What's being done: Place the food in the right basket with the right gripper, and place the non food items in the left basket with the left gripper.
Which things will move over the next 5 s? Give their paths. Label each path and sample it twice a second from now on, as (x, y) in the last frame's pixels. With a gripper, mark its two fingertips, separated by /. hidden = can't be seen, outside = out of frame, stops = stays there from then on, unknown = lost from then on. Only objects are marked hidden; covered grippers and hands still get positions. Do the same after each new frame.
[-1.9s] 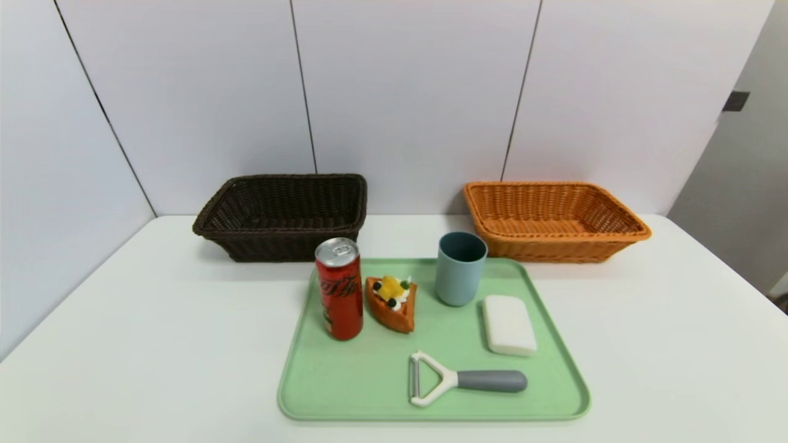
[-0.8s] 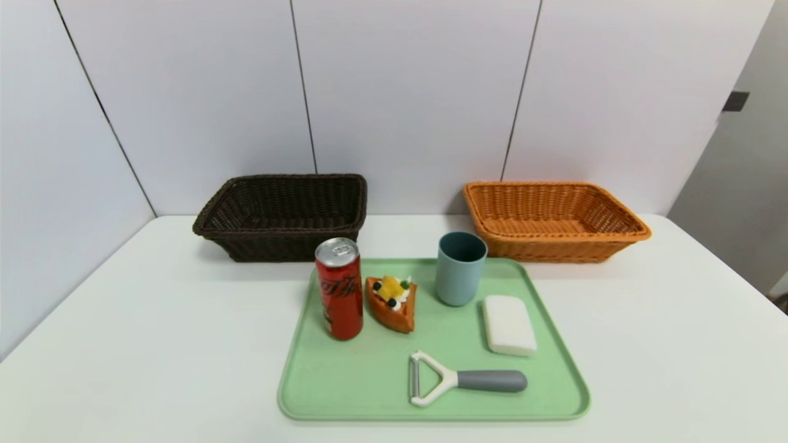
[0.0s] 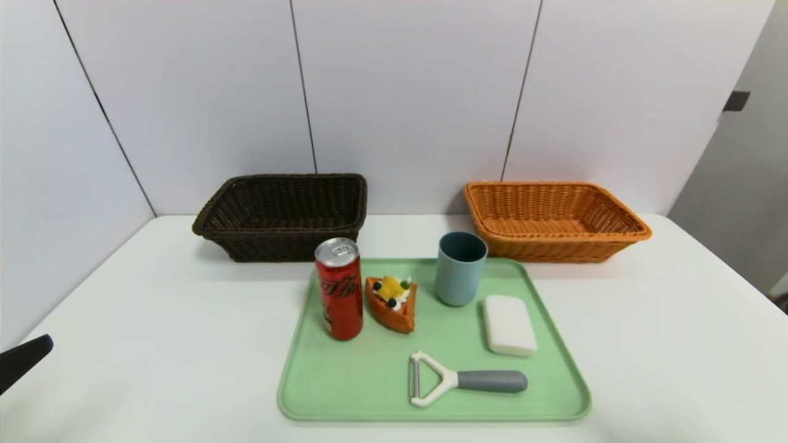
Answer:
robot's left gripper: outside/(46, 338) (7, 330)/(84, 324) (53, 325)/(120, 322) (60, 325)/(126, 322) (61, 326)/(127, 323) (62, 329)/(129, 326) (63, 329)/(130, 326) (66, 330)/(132, 326) (71, 330)/(137, 326) stops
robot's right gripper: outside (720, 334)/(766, 290) (628, 355)/(646, 278) (462, 318)/(487, 245) (369, 319)/(400, 249) (330, 325)/(368, 259) (329, 314)/(370, 255) (319, 291)/(366, 241) (310, 298)/(356, 250) (307, 294)/(353, 247) (319, 282)/(344, 257)

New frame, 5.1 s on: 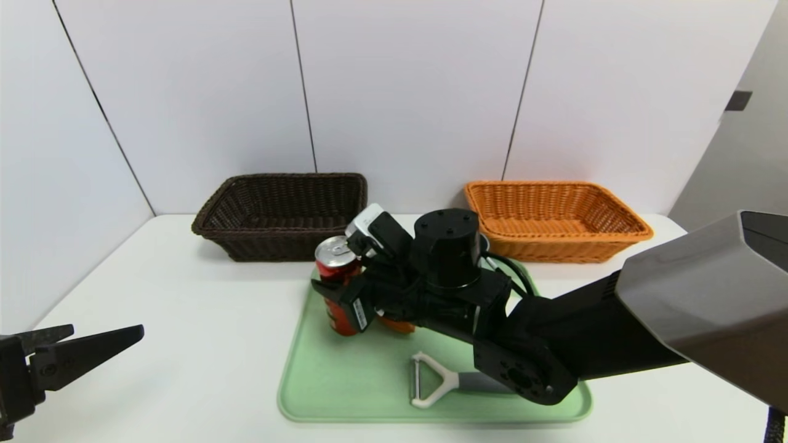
red soda can: (341, 285) (341, 268) (343, 246) (372, 185) (458, 119) (532, 121) (566, 153) (566, 167) (554, 184) (544, 197) (545, 199)
robot's left gripper: (73, 331)/(140, 327) (71, 332)/(137, 329) (69, 331)/(135, 328) (69, 330)/(135, 327) (72, 324)/(137, 322) (90, 311)/(151, 314) stops
robot's right gripper: (320, 282)/(344, 257) (318, 271)/(344, 247) (314, 236)/(343, 212) (353, 153)/(384, 138) (450, 98)/(477, 90) (528, 103)/(553, 98) (558, 141)/(581, 136) (557, 152)/(579, 148) (542, 169)/(563, 164) (535, 181)/(555, 177) (530, 183)/(560, 178)

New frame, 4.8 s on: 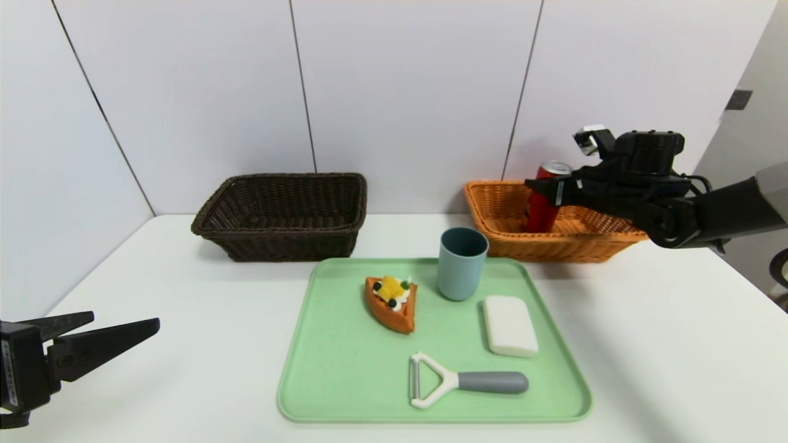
robot's left gripper: (92, 317)/(154, 320) (91, 317)/(152, 320) (88, 320)/(150, 323) (83, 320)/(146, 322) (81, 323)/(144, 326) (79, 327)/(141, 331) (80, 331)/(143, 336) (81, 332)/(143, 337) (82, 340)/(144, 345) stops
robot's right gripper: (532, 183)/(559, 177) (532, 179)/(566, 173) (559, 139)/(600, 132) (554, 122)/(599, 113) (498, 146)/(541, 131) (431, 193)/(476, 167) (394, 202)/(442, 175) (365, 246)/(410, 209) (367, 276)/(406, 234) (370, 291)/(407, 249) (375, 300)/(409, 256)

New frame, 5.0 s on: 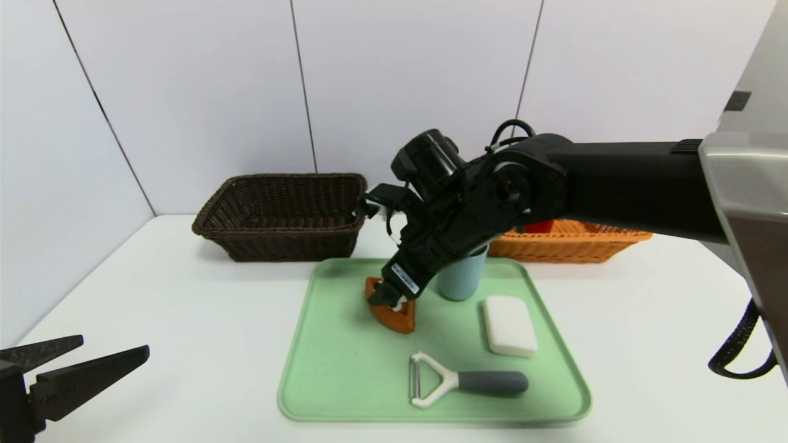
robot's right gripper: (375, 300)/(409, 256) (375, 307)/(407, 262) (374, 315)/(404, 267) (374, 318)/(403, 270) (375, 318)/(404, 270) (376, 317)/(405, 268) (372, 307)/(407, 259) (347, 310)/(400, 270) (346, 307)/(408, 281) (354, 306)/(415, 285) (361, 309)/(421, 289)

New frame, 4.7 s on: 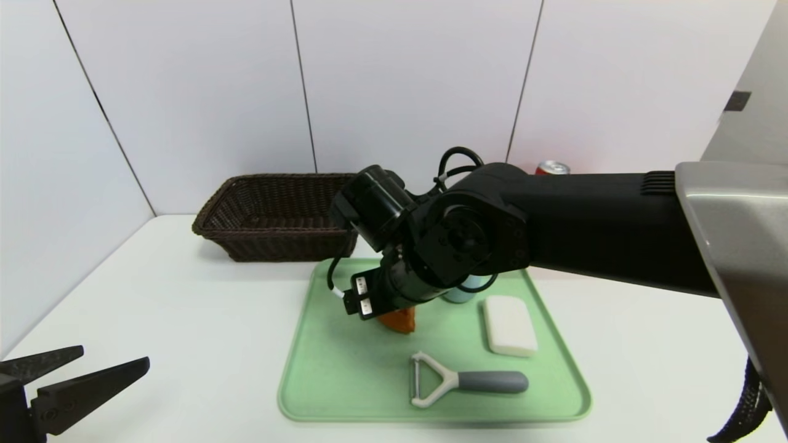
fruit-topped waffle slice: (392, 303) (392, 303) (392, 303) (392, 302) (392, 301) (391, 286) (393, 250) (417, 209) (462, 184) (499, 178) (521, 170)
robot's left gripper: (83, 353)/(145, 359) (82, 355)/(145, 361) (83, 357)/(145, 363) (84, 359)/(146, 365) (84, 359)/(146, 365) (84, 359)/(146, 365) (83, 358)/(145, 365) (78, 359)/(140, 367) (76, 358)/(138, 366) (73, 361)/(136, 370) (73, 363)/(135, 373)
robot's right gripper: (356, 307)/(417, 286) (364, 310)/(423, 291) (365, 313)/(421, 295) (376, 312)/(415, 300) (384, 310)/(410, 302) (379, 294)/(407, 286) (380, 258)/(410, 251) (403, 208)/(433, 204) (454, 184)/(483, 184) (490, 183)/(516, 184) (510, 174)/(537, 176)

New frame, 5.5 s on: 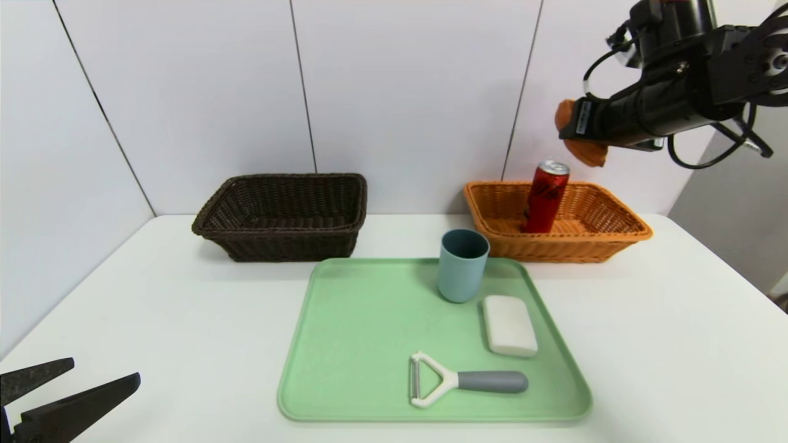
fruit-topped waffle slice: (581, 133) (627, 147) (619, 167) (611, 180) (600, 193) (587, 207) (575, 220) stops
robot's left gripper: (74, 365)/(136, 375) (71, 365)/(133, 375) (69, 364)/(131, 375) (66, 371)/(129, 382) (61, 373)/(124, 385) (61, 371)/(124, 383) (64, 371)/(126, 383) (64, 371)/(127, 382) (67, 362)/(129, 369) (87, 329)/(147, 332) (173, 275)/(218, 286)
robot's right gripper: (571, 136)/(601, 140) (615, 151)/(645, 156) (604, 173)/(633, 177) (599, 185)/(626, 189) (592, 195)/(617, 199) (580, 198)/(621, 204) (579, 192)/(628, 198) (602, 168)/(661, 175) (629, 134)/(695, 146) (615, 160)/(681, 172) (595, 219)/(655, 221)

